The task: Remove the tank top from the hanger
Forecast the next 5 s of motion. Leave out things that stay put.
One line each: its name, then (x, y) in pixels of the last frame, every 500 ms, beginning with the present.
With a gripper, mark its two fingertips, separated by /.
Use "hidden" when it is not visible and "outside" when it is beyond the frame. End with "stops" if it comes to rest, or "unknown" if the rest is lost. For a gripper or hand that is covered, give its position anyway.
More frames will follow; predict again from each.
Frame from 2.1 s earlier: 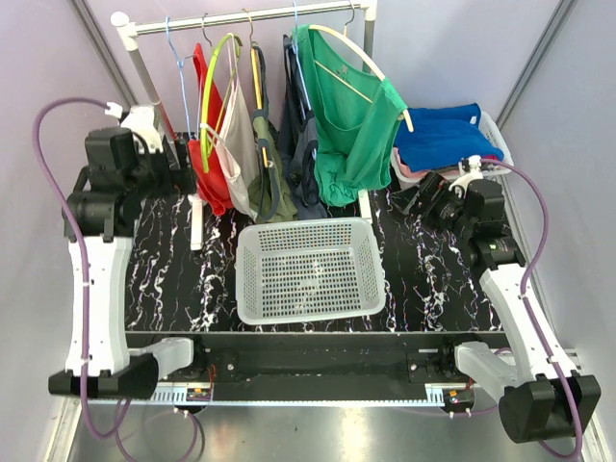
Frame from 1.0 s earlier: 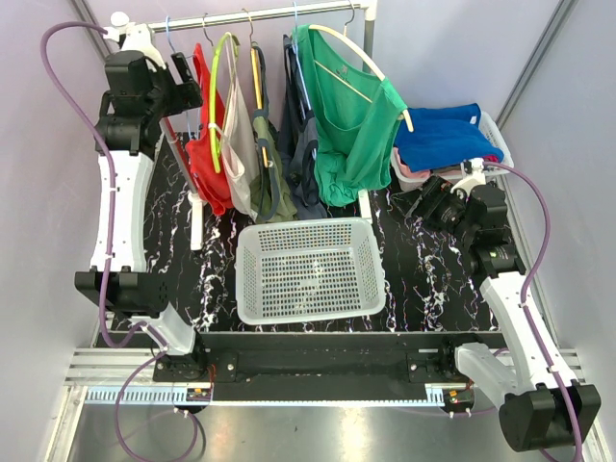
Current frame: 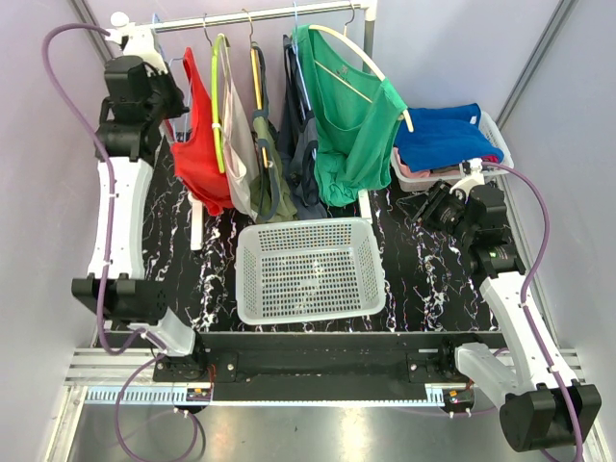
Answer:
red tank top: (203, 154) (196, 178) (173, 177) (185, 228) (201, 268) stops
light blue wire hanger: (177, 87) (170, 110) (112, 120) (161, 217) (221, 295) (227, 300) stops
robot's left gripper: (177, 93)/(178, 93) (149, 82)/(151, 82) (108, 121)/(109, 121) (40, 120)/(46, 121) (181, 178)/(184, 179) (196, 227)/(222, 243) (182, 210)/(217, 224) (199, 240)/(232, 254) (207, 248)/(237, 264) (205, 249)/(234, 266) (211, 252)/(231, 263)

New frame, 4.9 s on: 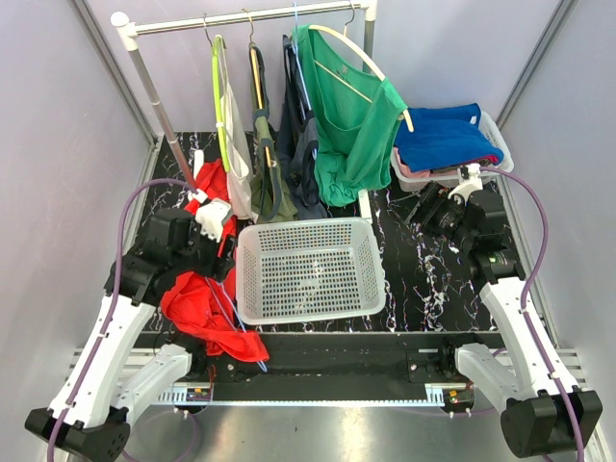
red tank top: (201, 268) (201, 269) (201, 269) (201, 269) (201, 269) (201, 269) (201, 269) (202, 268) (202, 259) (201, 214) (239, 168)
light blue wire hanger: (227, 300) (222, 304) (224, 303) (226, 301) (226, 301) (226, 301) (227, 301) (229, 298) (228, 278) (208, 178) (265, 101)
white perforated plastic basket: (310, 270) (310, 270) (310, 270) (310, 270) (310, 270) (310, 270) (311, 270) (317, 268) (322, 266) stops
robot's left gripper: (211, 252)/(233, 264) (211, 253)/(220, 257) (188, 244)/(215, 255) (160, 213)/(202, 224) (156, 214)/(198, 221) (156, 213)/(199, 220) (156, 213)/(199, 220) (154, 214)/(198, 221) (147, 212)/(192, 217) (89, 201)/(144, 195) (77, 202)/(133, 194)
robot's right gripper: (391, 205)/(410, 214) (391, 205)/(410, 214) (389, 205)/(410, 215) (285, 240)/(311, 224) (240, 276)/(262, 254) (221, 280)/(242, 262) (216, 289)/(230, 276) (219, 280)/(229, 272) (223, 263)/(223, 263) (194, 178)/(194, 178) (284, 45)/(284, 45)

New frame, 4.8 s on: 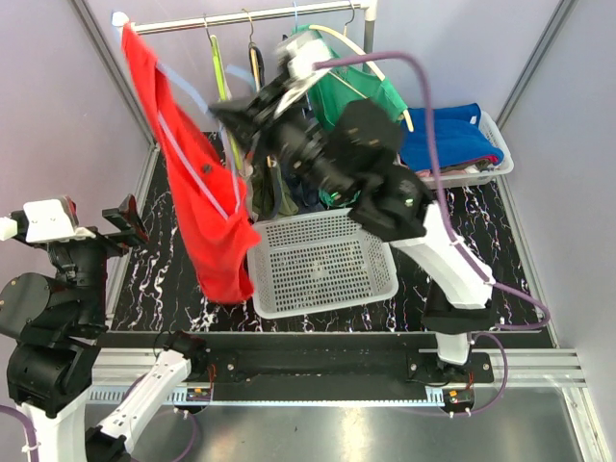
red tank top: (200, 188) (290, 143) (373, 164) (350, 181) (312, 226) (305, 251) (308, 258) (310, 264) (309, 269) stops
light blue wire hanger: (197, 120) (355, 75) (423, 80) (386, 110) (340, 193) (330, 235) (332, 249) (329, 260) (309, 245) (301, 249) (298, 250)
robot's left gripper: (75, 202)/(131, 194) (95, 202)/(148, 197) (113, 201)/(164, 200) (139, 176)/(188, 187) (168, 156)/(213, 177) (226, 182)/(255, 212) (265, 202)/(274, 242) (281, 219)/(284, 246) (284, 237)/(284, 240) stops
robot's right gripper: (214, 103)/(214, 103) (379, 16)/(379, 16) (543, 25)/(543, 25) (397, 83)/(397, 83) (347, 160)/(347, 160) (329, 223)/(329, 223) (327, 234)/(327, 234) (318, 229)/(318, 229) (306, 228)/(306, 228) (337, 249)/(344, 231) (332, 263)/(337, 244)

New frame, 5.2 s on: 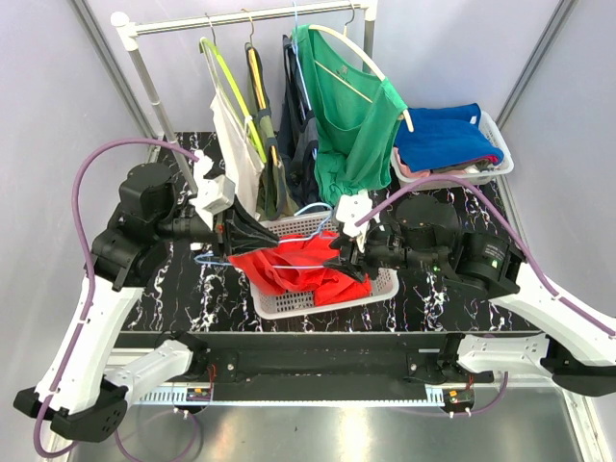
light blue wire hanger: (297, 249) (296, 252) (295, 251) (295, 251) (296, 252) (301, 256) (314, 254) (340, 243) (347, 247) stops
robot's left gripper: (279, 241)/(279, 242) (277, 245)/(277, 245) (276, 244)/(276, 245) (276, 244)/(276, 245) (276, 245)/(276, 245) (275, 246)/(275, 246) (274, 223)/(274, 258) (260, 234)/(270, 270) (259, 229)/(276, 258) (273, 240)/(284, 260) (275, 237)/(275, 237)
robot's right gripper: (325, 263)/(329, 246) (329, 263)/(332, 251) (338, 259)/(338, 259) (354, 261)/(357, 247) (336, 268)/(347, 230) (338, 253)/(339, 250) (352, 246)/(352, 246) (366, 238)/(366, 238) (374, 245)/(374, 245) (372, 243)/(372, 243) (369, 245)/(369, 245)

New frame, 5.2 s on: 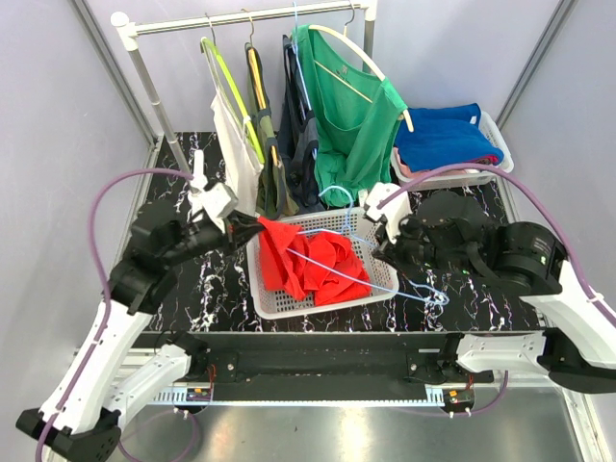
light blue wire hanger: (350, 250) (387, 247) (391, 241) (366, 242) (336, 244) (304, 226) (272, 206) (224, 163) (214, 132) (216, 134) (203, 141)
robot's left gripper: (266, 224)/(266, 224) (261, 216)/(262, 216) (285, 232)/(295, 268) (264, 201)/(275, 249) (269, 195)/(280, 243) (267, 195)/(278, 241) (232, 189)/(256, 235) (140, 174)/(190, 215) (139, 176)/(190, 207) (209, 202)/(242, 235) (210, 211)/(242, 240)
robot's right gripper: (376, 251)/(376, 251) (409, 257)/(409, 257) (422, 248)/(422, 248) (393, 235)/(393, 235) (358, 243)/(358, 243) (327, 251)/(327, 251) (304, 215)/(304, 215) (246, 171)/(246, 171) (235, 143)/(235, 143) (232, 143)/(232, 143) (219, 161)/(219, 161)

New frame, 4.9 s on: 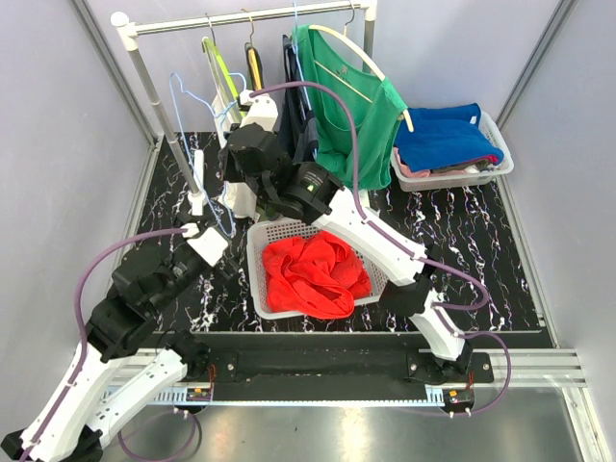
light blue wire hanger: (209, 140) (204, 149) (214, 164) (210, 169) (209, 159) (208, 148) (207, 142) (210, 144) (217, 148) (214, 152) (197, 154)
robot's left gripper: (213, 216)/(244, 246) (205, 204)/(235, 227) (195, 200)/(227, 220) (191, 202)/(224, 220) (194, 211)/(223, 222) (196, 212)/(233, 227) (199, 214)/(229, 228) (188, 206)/(225, 223) (195, 216)/(220, 227) (202, 221)/(202, 222) (178, 229)/(179, 229)
robot's right gripper: (224, 155)/(224, 155) (216, 169)/(216, 169) (216, 174)/(216, 174) (212, 185)/(212, 185) (213, 187)/(213, 187) (205, 177)/(205, 177) (204, 167)/(204, 167) (204, 170)/(204, 170) (204, 173)/(204, 173) (202, 173)/(207, 173) (192, 185)/(228, 178)

